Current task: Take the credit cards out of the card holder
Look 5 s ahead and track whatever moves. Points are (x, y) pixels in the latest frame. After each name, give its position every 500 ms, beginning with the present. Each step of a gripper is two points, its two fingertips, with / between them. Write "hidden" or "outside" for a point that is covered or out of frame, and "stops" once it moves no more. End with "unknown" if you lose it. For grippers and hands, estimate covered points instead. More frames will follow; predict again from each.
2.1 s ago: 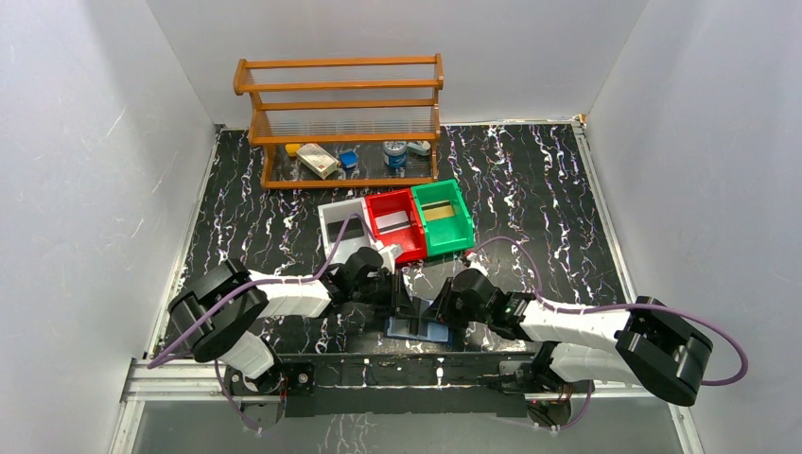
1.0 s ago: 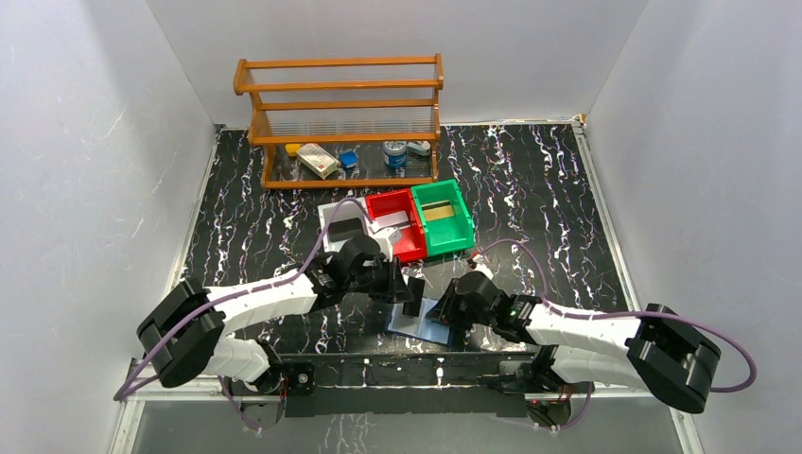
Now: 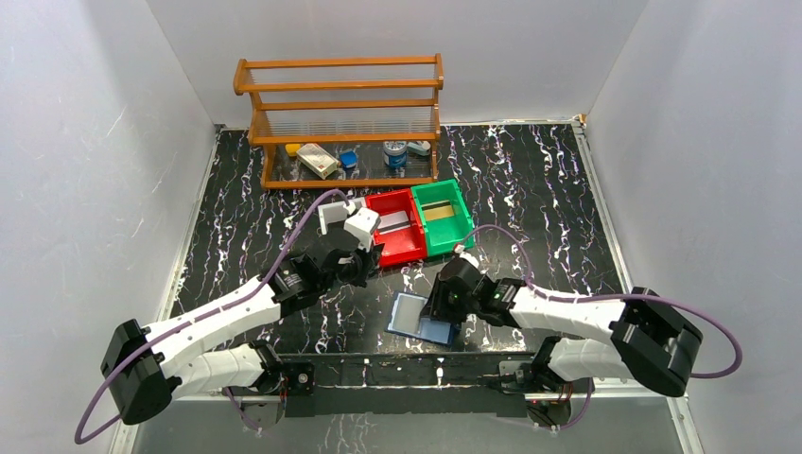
black credit card: (375, 261) hidden hidden hidden hidden hidden hidden hidden hidden (347, 228) (346, 228)
robot's left gripper: (372, 261)/(374, 262) (368, 259)/(369, 260) (354, 245)/(355, 246) (338, 232)/(339, 233) (337, 223)/(338, 225) (336, 220)/(337, 221) (334, 222)/(339, 232) (332, 219)/(340, 234) (325, 196)/(343, 217) (324, 205)/(357, 227) (310, 226)/(347, 233)
robot's right gripper: (421, 313)/(431, 316) (411, 312)/(420, 314) (415, 303)/(424, 306) (419, 308)/(428, 311) (419, 309)/(429, 311) (418, 307)/(429, 310) (418, 307)/(429, 310) (418, 306)/(429, 309) (418, 305)/(429, 308) (412, 304)/(428, 308) (403, 295)/(426, 299)

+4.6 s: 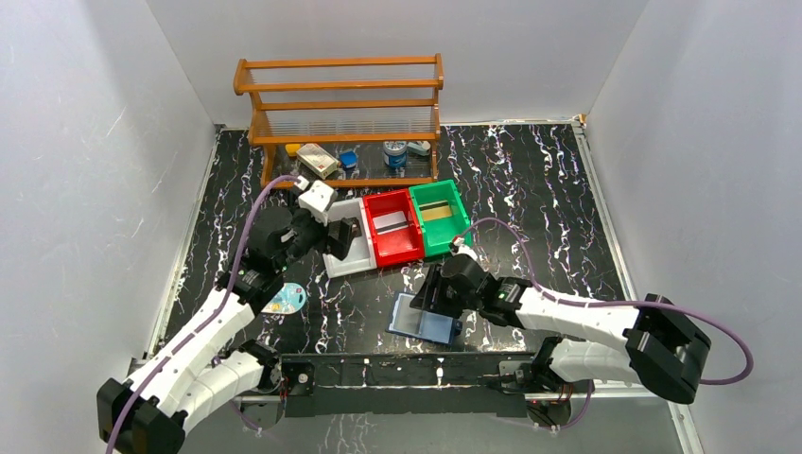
robot's left gripper: (324, 206)/(357, 227) (310, 226)/(346, 233) (307, 231)/(343, 235) (307, 233)/(344, 236) (307, 233)/(344, 237) (308, 233)/(344, 237) (308, 234)/(345, 237) (312, 236)/(348, 239) (346, 259)/(374, 262) (376, 287)/(397, 292) (388, 310)/(402, 312)
robot's right gripper: (411, 304)/(428, 308) (403, 295)/(426, 299) (407, 300)/(428, 304) (396, 302)/(417, 305) (395, 304)/(418, 306) (398, 308)/(419, 310) (403, 308)/(412, 309) (403, 309)/(405, 309) (407, 311)/(407, 311) (414, 313)/(414, 313) (414, 311)/(415, 312)

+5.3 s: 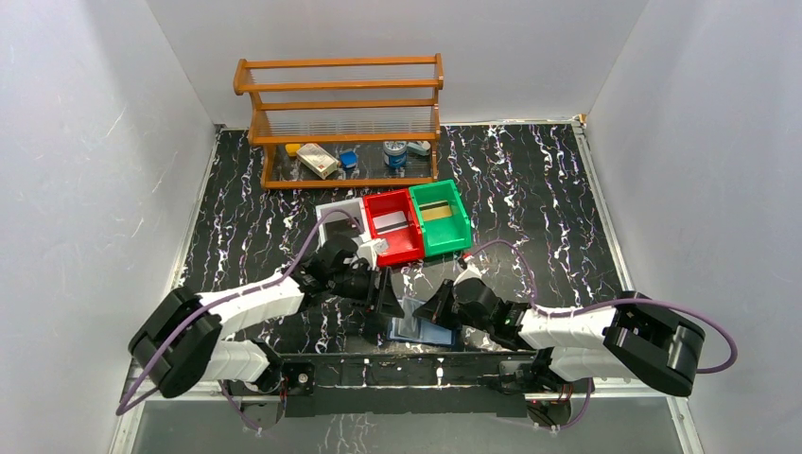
blue card holder: (422, 322) (423, 324) (422, 324) (412, 314) (401, 305) stops
robot's left gripper: (392, 313)/(404, 315) (402, 318)/(411, 319) (407, 319)/(408, 319) (391, 301)/(392, 301) (387, 300)/(389, 300) (398, 306)/(408, 310) (410, 305)/(422, 310) (370, 281)/(389, 283) (367, 285)/(390, 287) (370, 283)/(400, 286) (390, 300)/(412, 301)
robot's right gripper: (415, 312)/(415, 312) (416, 311)/(416, 311) (414, 309)/(418, 311) (422, 302)/(437, 310) (424, 307)/(438, 313) (422, 306)/(434, 313) (432, 304)/(444, 312) (421, 298)/(432, 303) (403, 300)/(416, 305) (406, 304)/(418, 309) (409, 304)/(420, 310)

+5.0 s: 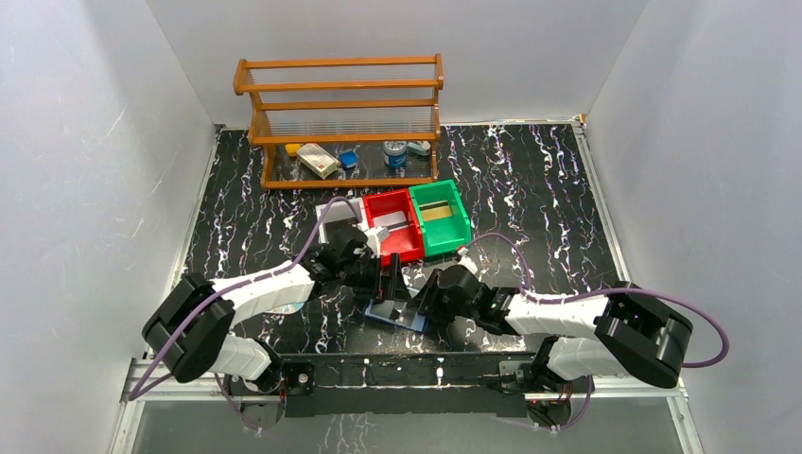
robot's left gripper: (385, 297)/(410, 298) (395, 303)/(409, 303) (397, 308)/(407, 308) (388, 301)/(403, 302) (396, 306)/(404, 306) (401, 308)/(404, 307) (401, 308)/(403, 307) (396, 313)/(399, 313) (399, 311)/(402, 310) (400, 310)/(401, 309) (399, 305)/(401, 304)

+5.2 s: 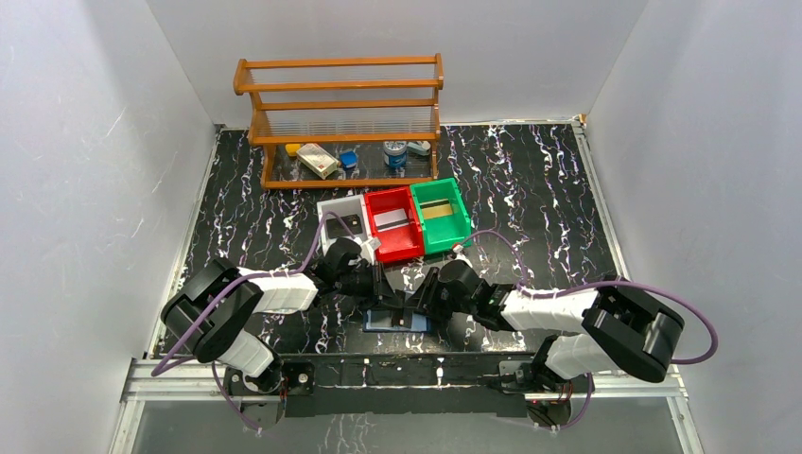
black credit card: (401, 311) (401, 311) (401, 310) (397, 301) (382, 274) hidden hidden hidden hidden hidden hidden
robot's left gripper: (401, 306)/(403, 305) (400, 309)/(402, 308) (401, 307)/(402, 306) (396, 298)/(397, 298) (381, 264)/(382, 264) (362, 253)/(364, 254) (347, 234)/(348, 235) (346, 224)/(347, 225) (338, 214)/(339, 215) (337, 219)/(338, 220) (335, 216)/(341, 229)
robot's right gripper: (405, 304)/(415, 309) (406, 304)/(415, 309) (406, 304)/(415, 309) (409, 305)/(419, 311) (416, 308)/(426, 313) (423, 305)/(432, 310) (426, 302)/(435, 308) (428, 301)/(437, 306) (433, 302)/(442, 308) stops

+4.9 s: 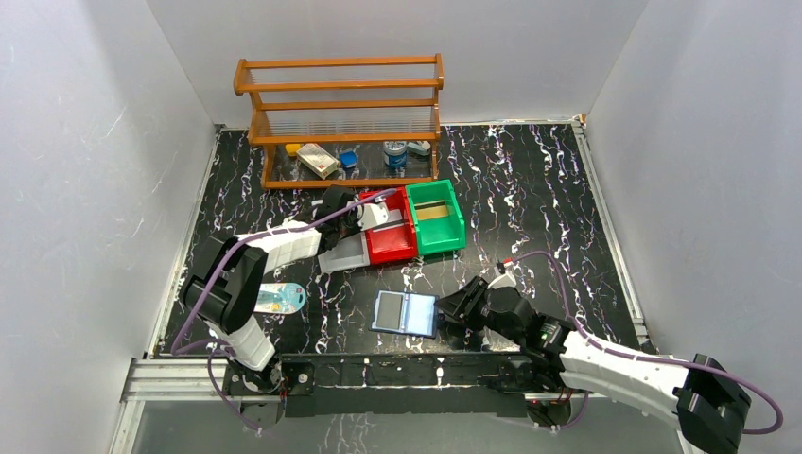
robot's left gripper: (338, 220)/(339, 222) (334, 216)/(342, 233) (334, 197)/(354, 219) (351, 239)/(376, 247) (364, 273)/(383, 274) (367, 289)/(384, 290) (375, 299)/(390, 301) (378, 305)/(390, 308) stops
robot's right gripper: (436, 302)/(445, 309) (436, 302)/(445, 309) (438, 303)/(447, 311) (428, 300)/(439, 307) (400, 299)/(407, 302) (397, 304)/(403, 307) stops

